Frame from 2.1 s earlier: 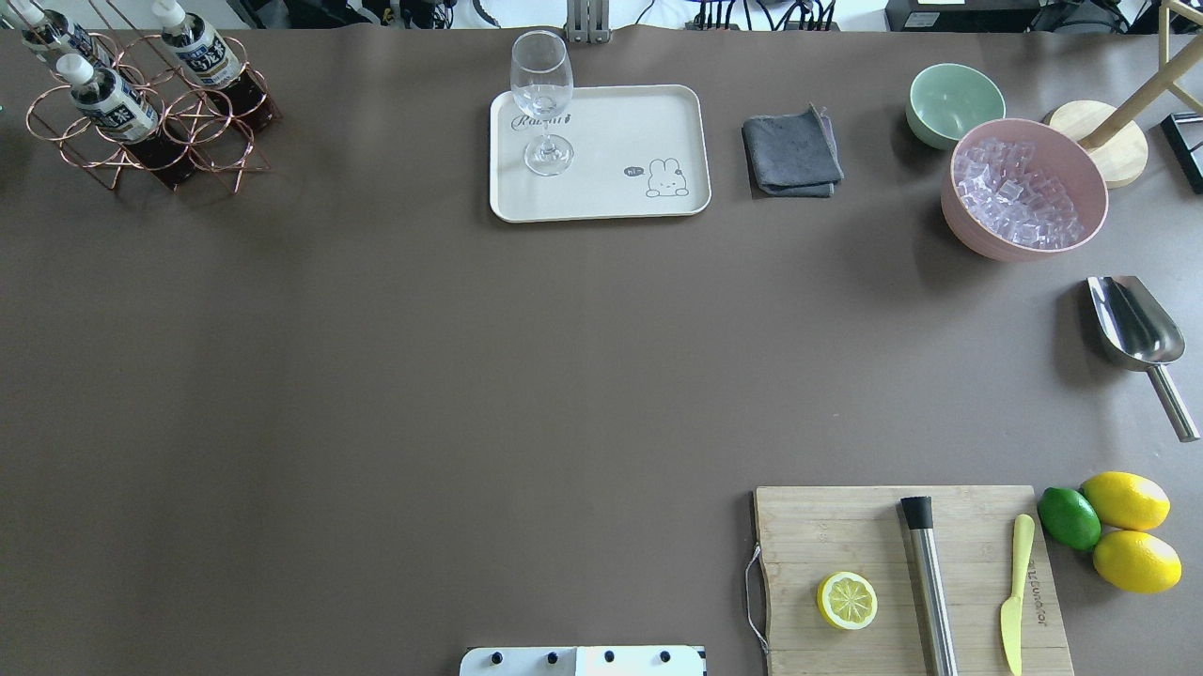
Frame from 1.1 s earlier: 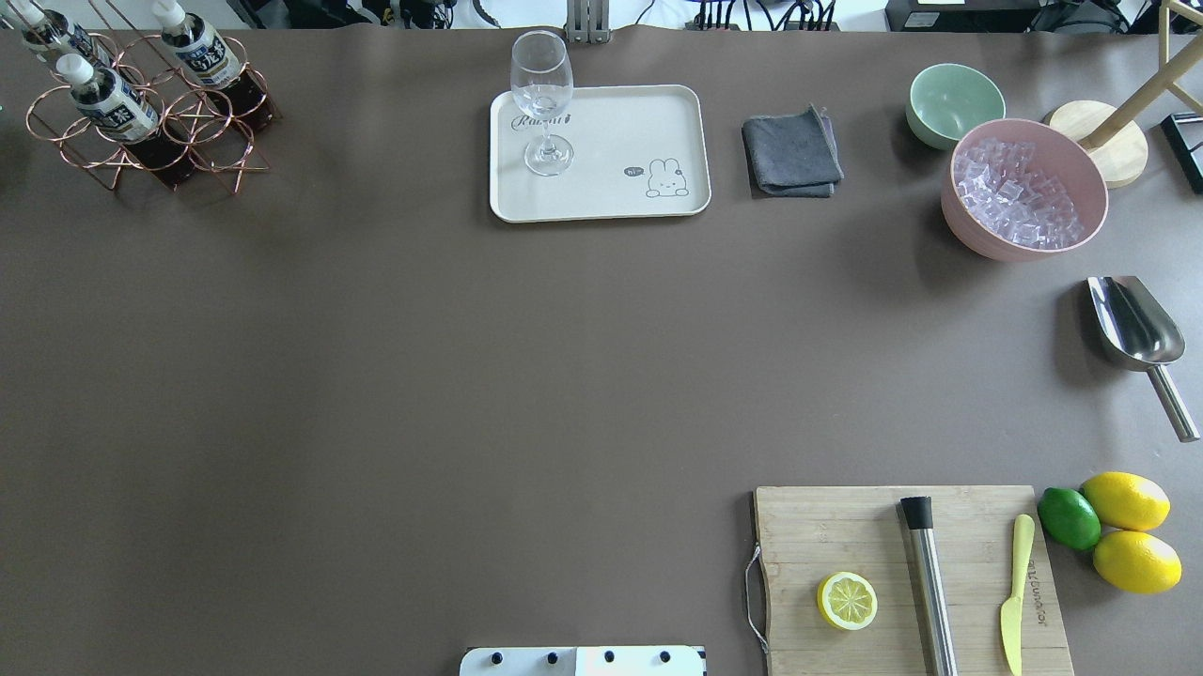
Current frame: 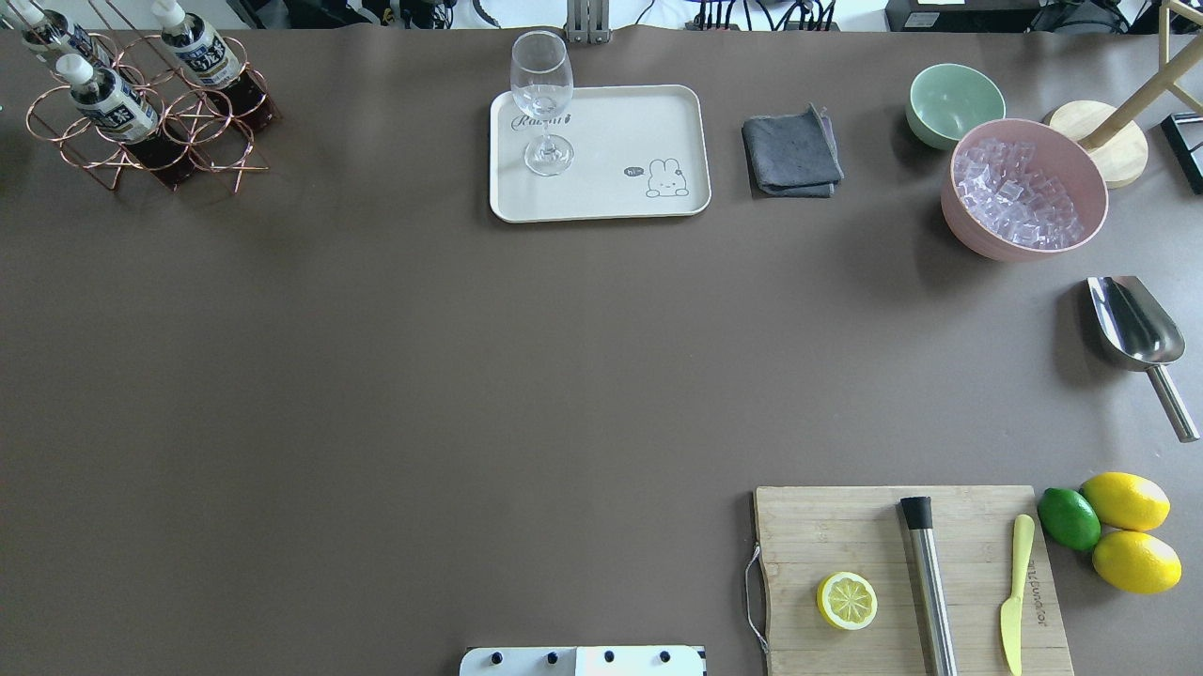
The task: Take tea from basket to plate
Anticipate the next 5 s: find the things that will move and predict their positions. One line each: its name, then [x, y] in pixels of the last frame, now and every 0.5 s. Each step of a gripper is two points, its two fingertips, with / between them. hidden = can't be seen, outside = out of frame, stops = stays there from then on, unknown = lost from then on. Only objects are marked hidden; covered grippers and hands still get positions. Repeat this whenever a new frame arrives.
copper wire basket: [143, 109] [143, 109] [143, 109] [143, 109] [143, 109] [143, 109] [142, 108] [138, 105] [129, 100] [124, 93] [150, 104]
tea bottle with white cap: [216, 66] [216, 66] [216, 66] [216, 66] [216, 66] [216, 66] [214, 65] [208, 60] [200, 51] [201, 40] [236, 51]
tea bottle with white cap: [128, 120] [128, 120] [128, 120] [128, 120] [128, 120] [128, 120] [127, 119] [123, 116] [117, 109] [113, 95] [135, 102]
tea bottle with white cap: [71, 56] [71, 56] [71, 56] [71, 56] [71, 56] [71, 56] [70, 56] [65, 55] [54, 50] [50, 41] [81, 43]

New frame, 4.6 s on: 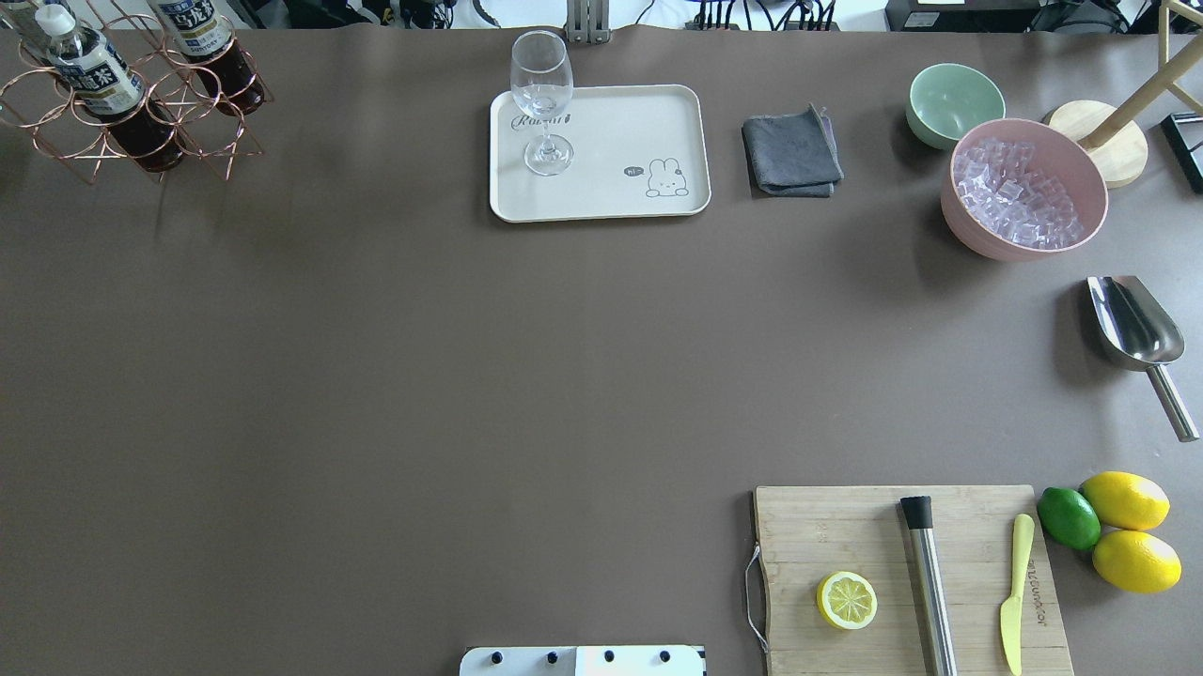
copper wire basket: [124, 88] [160, 110] [269, 152] [367, 241] [455, 326] [501, 339] [523, 364] [539, 379] [555, 381] [571, 377] [568, 383]
tea bottle with white cap: [205, 38] [248, 55] [352, 95] [454, 193] [538, 272] [581, 278] [603, 309] [619, 329] [634, 332] stops
tea bottle with white cap: [113, 90] [143, 106] [255, 160] [363, 264] [450, 351] [498, 363] [521, 391] [537, 407] [553, 409] [571, 406] [566, 411]
tea bottle with white cap: [53, 38] [92, 45] [187, 87] [287, 191] [369, 282] [418, 294] [440, 321] [457, 337] [474, 338] [481, 344] [483, 342]
robot's left gripper: outside outside outside [283, 83]/[284, 105] [383, 190]/[384, 213] [449, 223]/[452, 246] [485, 245]/[487, 269] [515, 265]/[517, 289] [536, 266]/[538, 289] stops
robot's right gripper: outside outside outside outside outside outside outside outside [1114, 238]/[1195, 269] [870, 224]/[950, 267] [704, 241]/[783, 289]

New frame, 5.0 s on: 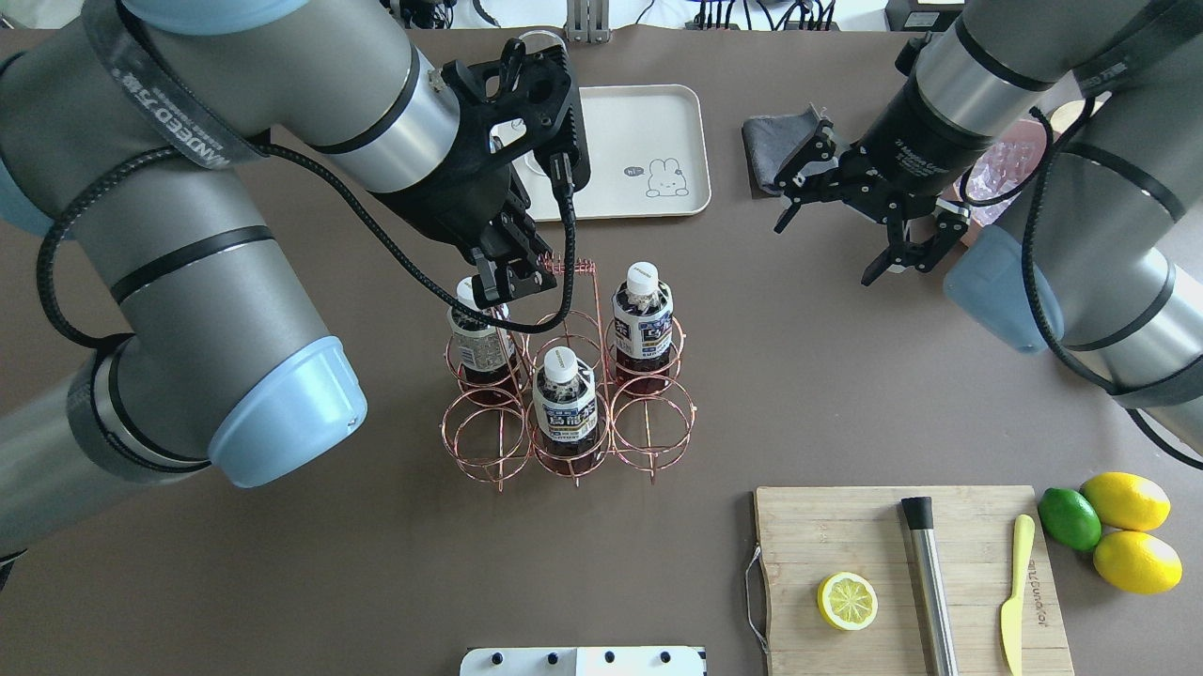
copper wire basket: [568, 383] [568, 381] [567, 382] [566, 384] [566, 385] [569, 383] [571, 381] [567, 384] [567, 385] [548, 294] [491, 268]
tea bottle with white cap: [643, 329] [641, 327] [640, 328] [640, 329] [639, 330] [644, 322] [648, 314] [660, 288] [665, 272] [708, 134] [701, 83]
tea bottle with white cap: [566, 411] [566, 409] [565, 411] [565, 412] [564, 413] [568, 411] [571, 410] [567, 412] [567, 415] [547, 326] [487, 295]
tea bottle with white cap: [483, 342] [479, 342] [480, 342] [481, 343] [481, 344] [481, 344] [481, 344] [481, 344] [481, 344] [459, 265] [394, 238]
robot's left gripper: [543, 261]/[545, 284] [540, 261]/[542, 283] [539, 262]/[541, 284] [538, 265]/[540, 286] [537, 267]/[538, 288] [537, 267]/[539, 289] [538, 266]/[539, 288] [535, 268]/[537, 290] [528, 260]/[530, 282] [483, 189]/[486, 212] [403, 130]/[407, 153]
robot's right gripper: [697, 242]/[777, 290] [621, 257]/[700, 302] [609, 260]/[681, 301] [612, 265]/[678, 301] [613, 277]/[668, 307] [619, 290]/[652, 307] [634, 270]/[662, 286] [653, 230]/[685, 251] [690, 132]/[723, 152] [716, 51]/[745, 66] [696, 35]/[722, 48]

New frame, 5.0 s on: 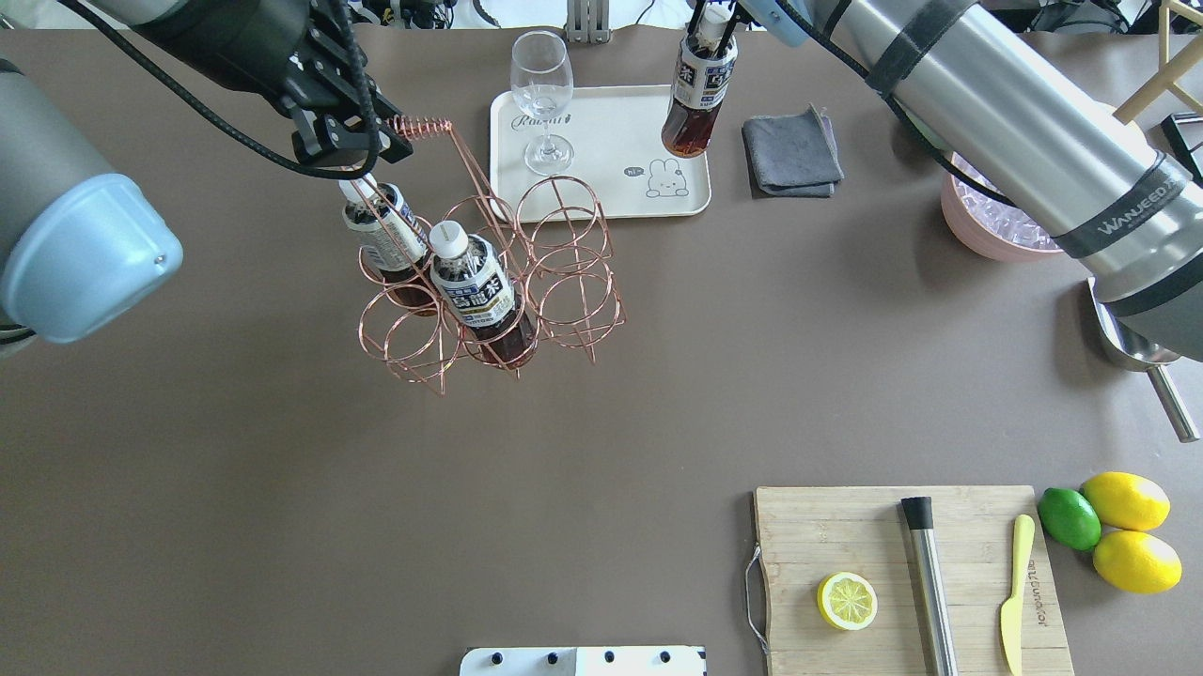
copper wire basket: [487, 269] [387, 189] [301, 184] [226, 112] [171, 131] [165, 81] [146, 93] [145, 87] [151, 67] [153, 82] [154, 91]
tea bottle with white cap: [699, 83] [669, 106] [659, 117] [658, 125] stops
tea bottle with white cap: [483, 295] [380, 215] [299, 210] [217, 140] [159, 146] [150, 96] [130, 97] [128, 90] [132, 74] [137, 86] [140, 93]
tea bottle with white cap: [389, 238] [275, 166] [202, 173] [123, 84] [86, 91] [97, 36] [77, 41] [78, 35] [88, 23] [91, 31] [92, 37]
robot's left gripper: [396, 127]/[400, 149] [252, 40]/[258, 64] outside/[153, 13] outside outside outside outside outside outside outside outside
robot's right gripper: [694, 36]/[720, 49] [667, 64]/[692, 75] [655, 76]/[679, 87] [653, 85]/[678, 95] [633, 72]/[693, 96] [617, 46]/[693, 76] [753, 100]/[837, 109] [1011, 194]/[1096, 182] outside outside outside

